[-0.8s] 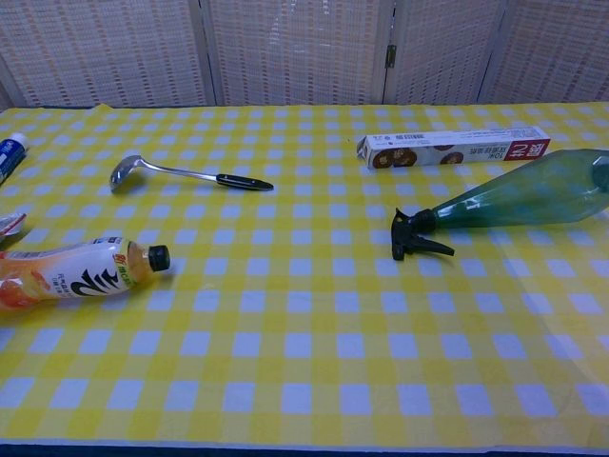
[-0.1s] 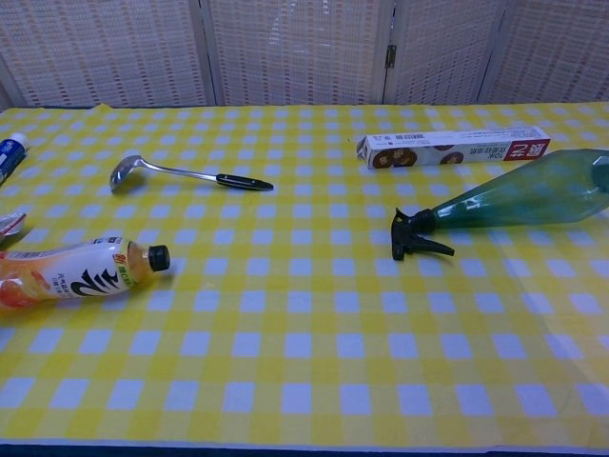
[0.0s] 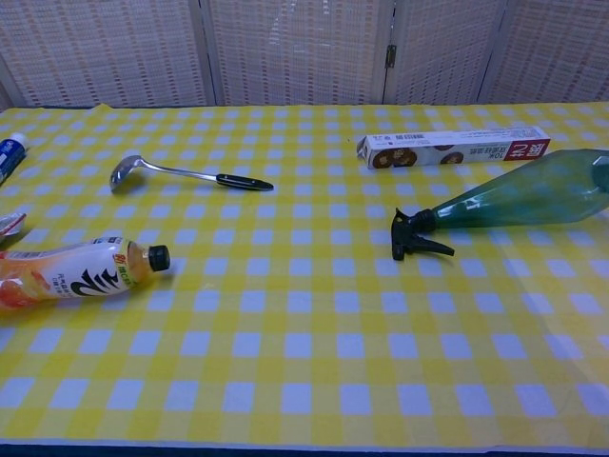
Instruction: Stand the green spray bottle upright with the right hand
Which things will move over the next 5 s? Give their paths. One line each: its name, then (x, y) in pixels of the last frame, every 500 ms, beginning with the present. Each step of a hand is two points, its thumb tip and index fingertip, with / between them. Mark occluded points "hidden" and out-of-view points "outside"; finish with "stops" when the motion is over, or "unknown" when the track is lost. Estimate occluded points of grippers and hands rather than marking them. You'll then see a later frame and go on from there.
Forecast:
green spray bottle: (514, 198) (514, 198) (514, 198) (504, 191) (477, 168) (440, 132) (423, 109) (434, 119) (430, 118) (426, 118) (424, 118)
right robot hand: outside outside (463, 236)/(422, 201) (460, 224)/(432, 198) (438, 185)/(418, 157) (427, 118)/(420, 82) (442, 70)/(447, 32) (448, 73)/(453, 38) (451, 72)/(459, 29) (491, 65)/(516, 7) (540, 53)/(567, 6)

